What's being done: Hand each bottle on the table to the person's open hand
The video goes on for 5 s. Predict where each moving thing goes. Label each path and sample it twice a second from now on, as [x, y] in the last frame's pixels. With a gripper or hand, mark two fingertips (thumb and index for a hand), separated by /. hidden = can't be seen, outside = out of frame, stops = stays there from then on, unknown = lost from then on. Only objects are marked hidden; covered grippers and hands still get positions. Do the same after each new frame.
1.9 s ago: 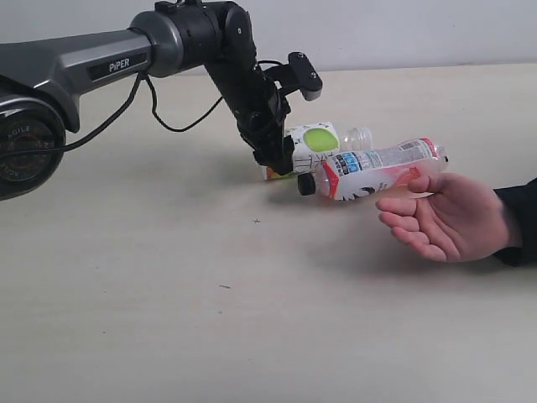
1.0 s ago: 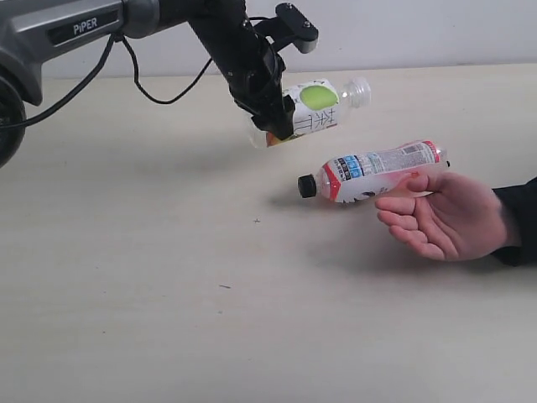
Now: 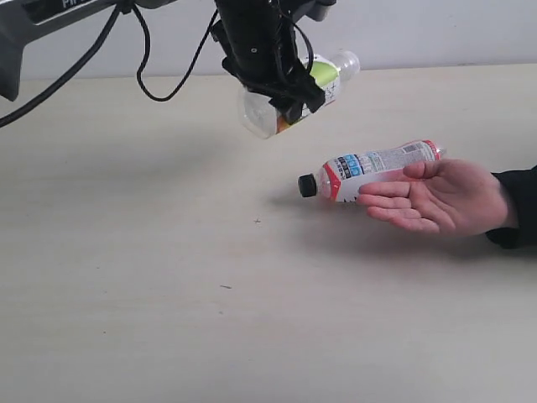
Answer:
clear bottle with white and green label: [298, 94] [378, 93] [471, 103] [480, 134] [475, 155] [469, 176] [468, 192] [488, 184] hidden hidden hidden
person's hand: [404, 170]/[360, 190] [407, 173]/[362, 194] [411, 179]/[368, 203] [410, 178]/[367, 200] [411, 179]/[371, 200] [413, 180]/[375, 201] [424, 177]/[386, 197] [476, 154]/[427, 173] outside outside outside
robot's left gripper: [268, 99]/[299, 128] [348, 106]/[401, 132] [444, 106]/[527, 117] [436, 171]/[517, 170] [440, 218]/[514, 211] [442, 229]/[513, 222] [438, 194]/outside [417, 129]/[516, 154] [327, 103]/[327, 104] [318, 115]/[318, 115] [308, 145]/[308, 146]

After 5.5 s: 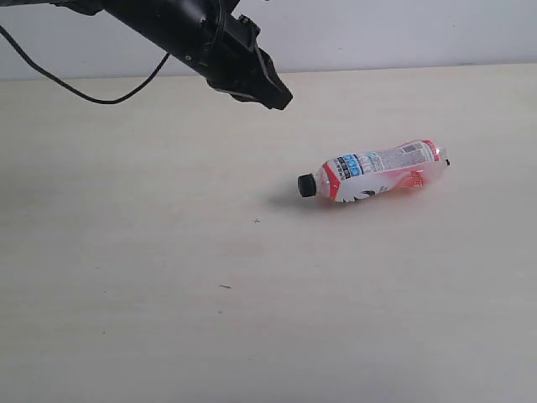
pink-label bottle with black cap: [376, 171] [376, 171] [376, 171] [376, 171] [375, 167] [374, 162] [366, 149] [362, 121] [378, 118] [425, 146] [451, 153]
person's hand: outside [535, 143]/[524, 165] [503, 148]/[470, 211] [418, 181]/[376, 206] [415, 184]/[373, 208] [413, 188]/[370, 211] [412, 190]/[369, 213] [411, 188]/[368, 211] [408, 181]/[365, 202] [407, 178]/[364, 199] [406, 177]/[366, 195]
robot's left gripper: [296, 117]/[297, 117] [341, 94]/[360, 128] [344, 87]/[373, 130] [350, 139]/[371, 182] [351, 154]/[372, 197] [351, 162]/[372, 204] [348, 163]/[368, 203] [337, 130]/[369, 162] [347, 135]/[401, 158] [401, 158]/[478, 179] [423, 156]/[509, 173]

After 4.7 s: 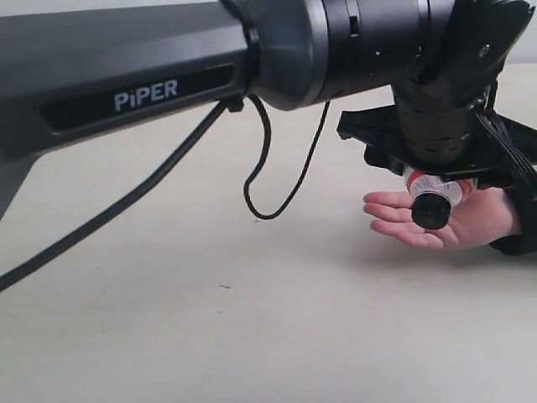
pink-label bottle with black cap: [444, 157] [456, 151] [448, 186] [459, 210] [463, 219] [468, 208] [475, 193] [484, 179] [496, 172] hidden hidden
person's hand: [407, 177]/[364, 198] [406, 176]/[367, 193] [411, 182]/[372, 200] outside outside [480, 172]/[413, 191] [487, 165]/[428, 175] [499, 154]/[450, 152] [510, 149]/[462, 146] outside outside
robot's left gripper: [418, 174]/[503, 193] [431, 153]/[521, 167] [422, 188]/[508, 199] [451, 246]/[535, 243] [446, 253]/outside [436, 219]/[535, 224] [382, 124]/[384, 124] [311, 65]/[312, 66] [220, 126]/[221, 126] [96, 91]/[96, 92] [56, 93]/[56, 94]

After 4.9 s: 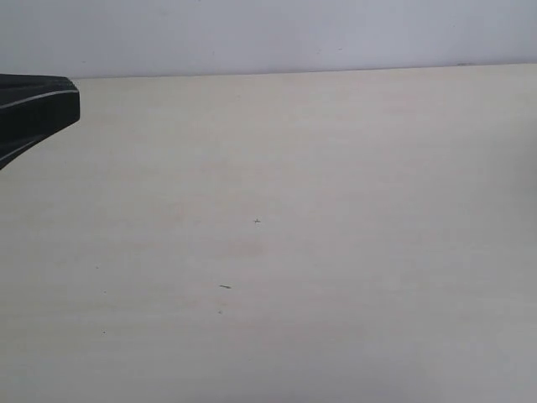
robot's left gripper: [56, 93]/[56, 94] [49, 87]/[50, 87] outside outside outside outside outside outside outside outside outside

